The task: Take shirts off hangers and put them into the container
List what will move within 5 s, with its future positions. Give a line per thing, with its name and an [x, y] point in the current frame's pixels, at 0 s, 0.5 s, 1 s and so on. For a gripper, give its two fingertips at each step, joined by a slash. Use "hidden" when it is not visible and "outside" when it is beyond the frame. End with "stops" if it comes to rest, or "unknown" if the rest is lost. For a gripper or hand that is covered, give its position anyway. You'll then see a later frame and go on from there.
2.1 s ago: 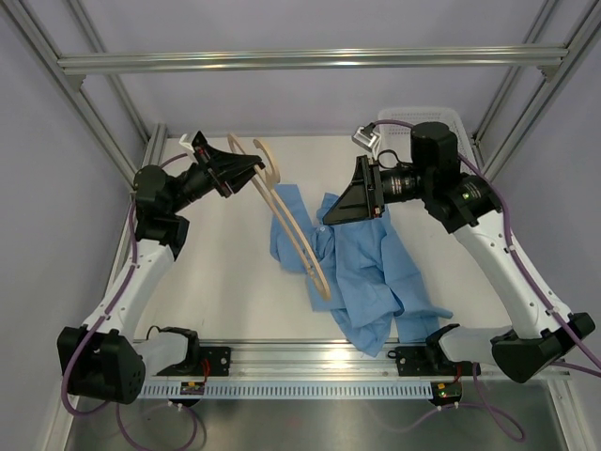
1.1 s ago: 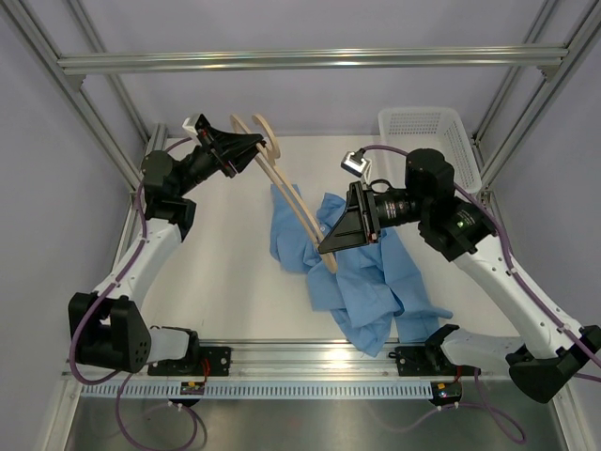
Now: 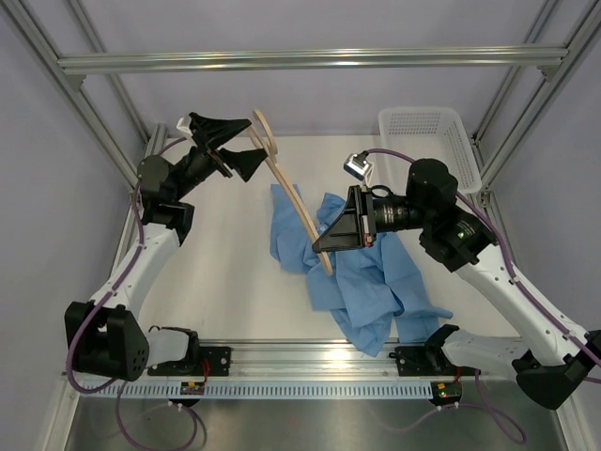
beige clothes hanger: [289, 191] [287, 159] [251, 121] [218, 100] [208, 105] [204, 110] [199, 116] [197, 116] [195, 116] [194, 117] [201, 118]
robot's left gripper: [268, 147]/[249, 120] [237, 166]/[241, 145] [174, 233]/[197, 222] [159, 248]/[183, 237] [150, 258]/[175, 246] [146, 263]/[172, 250] [145, 264]/[171, 251] stops
robot's right gripper: [314, 247]/[314, 247] [305, 221]/[306, 222] [260, 168]/[261, 169] [209, 156]/[211, 157] [195, 155]/[197, 156] [181, 151]/[183, 153] [178, 151]/[179, 154] [177, 153]/[178, 156] [175, 142]/[176, 147] [178, 139]/[179, 143] [192, 162]/[200, 176]

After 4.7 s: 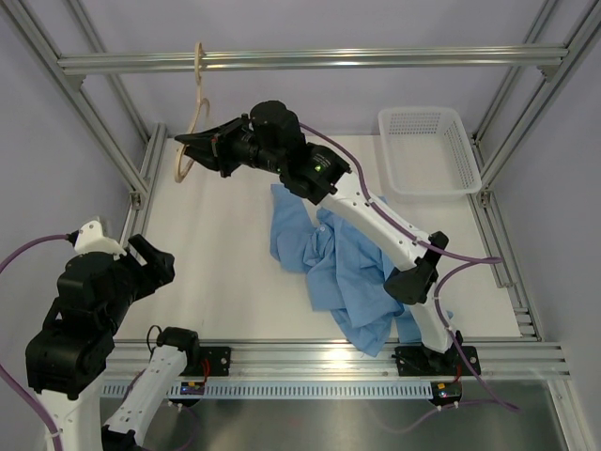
beige clothes hanger: [193, 117] [206, 119] [209, 120] stops
blue shirt: [354, 267] [354, 267] [354, 267] [354, 267] [352, 268] [347, 273] [344, 268] [359, 190] [382, 140] [406, 141] [416, 146]
robot's left gripper: [143, 267]/[170, 255] [151, 265]/[169, 258] [190, 257]/[208, 253] [217, 260]/[235, 253] [217, 264]/[234, 257] [221, 269]/[238, 263] [222, 269]/[239, 262] stops
robot's right gripper: [180, 144]/[181, 148] [201, 166]/[214, 183] [277, 162]/[312, 175] [356, 229]/[387, 239] [326, 230]/[349, 238] [311, 270]/[340, 268] [335, 269]/[335, 269] [356, 142]/[356, 142] [386, 136]/[386, 136] [432, 95]/[432, 95] [431, 111]/[431, 111]

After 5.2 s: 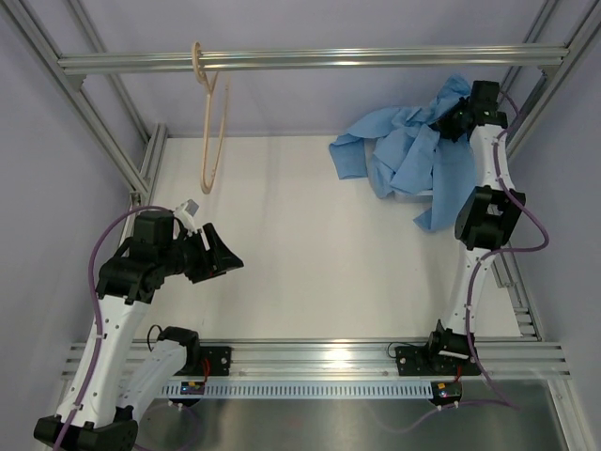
blue shirt: [415, 152] [409, 168] [406, 176] stops
white plastic basket: [427, 153] [423, 161] stops
robot's left gripper: [226, 269]/[242, 262] [231, 268]/[246, 261] [242, 259]/[254, 252] [243, 262]/[255, 255] [243, 266]/[255, 260] [243, 268]/[255, 262] [242, 273]/[255, 266] [242, 274]/[254, 267] [241, 275]/[254, 269] [242, 274]/[254, 268] [244, 268]/[256, 262]
robot's right gripper: [430, 130]/[430, 130] [411, 187]/[421, 192] [416, 152]/[435, 162] [432, 190]/[451, 213] [435, 212]/[444, 242] [439, 211]/[432, 237] [450, 203]/[442, 228] [468, 195]/[467, 219] [469, 182]/[469, 182] [479, 167]/[489, 196] [444, 208]/[445, 236]

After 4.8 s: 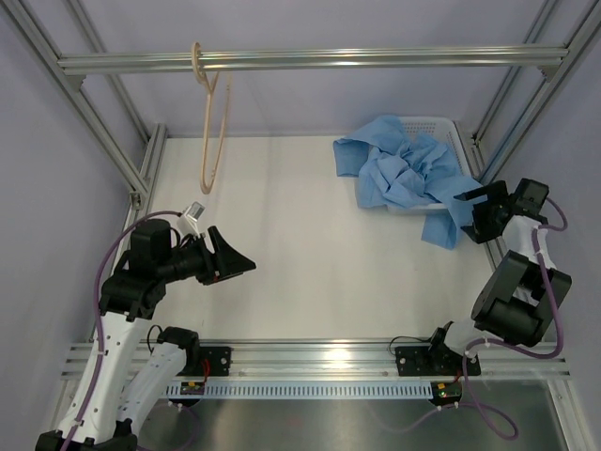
blue shirt: [409, 175] [410, 175] [410, 175] [411, 173] [411, 172] [408, 168] [400, 165] [397, 168] [405, 184] [412, 199] [416, 207]
white plastic basket: [422, 164] [422, 164] [422, 164] [422, 164] [421, 163] [420, 164] [418, 165] [420, 170] [429, 185] [439, 200] [443, 207]
robot's left gripper: [243, 270]/[255, 264] [245, 270]/[256, 264] [244, 274]/[256, 268] [243, 278]/[256, 271] [243, 280]/[255, 272] [243, 279]/[255, 272] [245, 273]/[257, 266] [244, 265]/[256, 257] [245, 264]/[257, 255] [245, 259]/[257, 251] [246, 256]/[258, 249]
robot's right gripper: [457, 198]/[463, 227] [454, 202]/[451, 229] [466, 208]/[458, 234] [476, 190]/[475, 216] [478, 194]/[479, 202] [475, 197]/[475, 197] [465, 128]/[465, 128] [396, 162]/[396, 162] [404, 167]/[404, 167] [425, 203]/[430, 205] [429, 194]/[444, 201]

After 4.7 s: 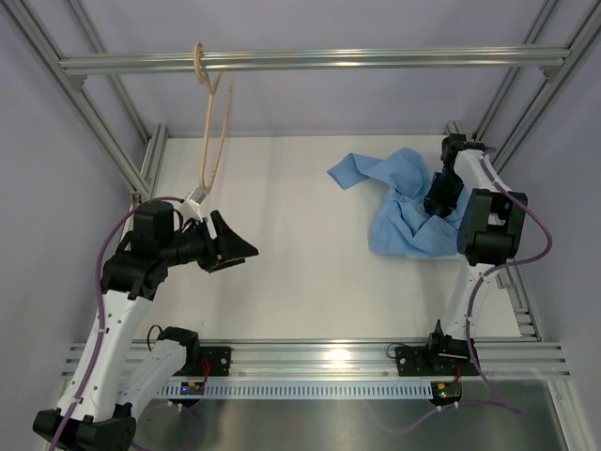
blue shirt: [416, 207] [416, 207] [416, 207] [416, 207] [416, 207] [416, 207] [420, 210] [420, 210] [415, 211] [410, 213] [422, 222]
robot's left gripper: [245, 258]/[257, 250] [247, 255]/[259, 248] [248, 255]/[259, 248] [246, 263]/[258, 255] [246, 272]/[258, 264] [244, 284]/[256, 275] [244, 284]/[256, 275] [244, 285]/[256, 275] [245, 285]/[256, 275] [246, 279]/[256, 269] [246, 264]/[255, 257]
robot's right gripper: [428, 216]/[438, 220] [419, 168]/[439, 176] [355, 170]/[375, 175] [346, 170]/[367, 173] [348, 163]/[374, 158] [359, 168]/[385, 158] [368, 172]/[385, 163] [374, 169]/[374, 169] [364, 178]/[364, 178] [349, 177]/[349, 177] [414, 185]/[414, 185]

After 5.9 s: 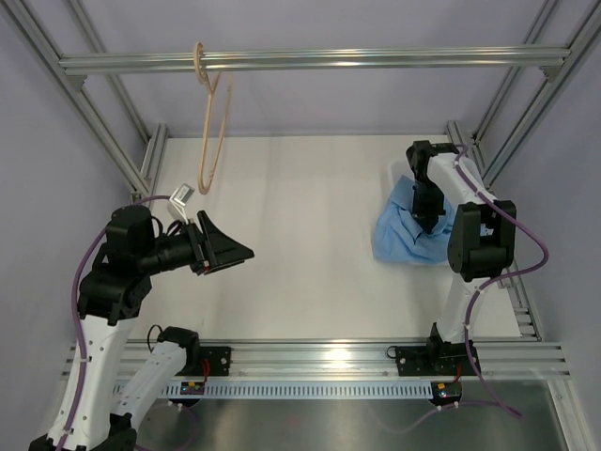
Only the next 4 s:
blue shirt: [426, 224] [426, 224] [426, 224] [426, 224] [426, 224] [427, 216] [436, 210] [439, 211] [437, 215]
robot's right gripper: [429, 233]/[429, 233] [427, 208]/[446, 210] [402, 199]/[429, 198] [399, 225]/[427, 224] [400, 245]/[424, 242] [412, 222]/[412, 222] [461, 179]/[461, 179] [458, 233]/[458, 233] [447, 226]/[453, 227]

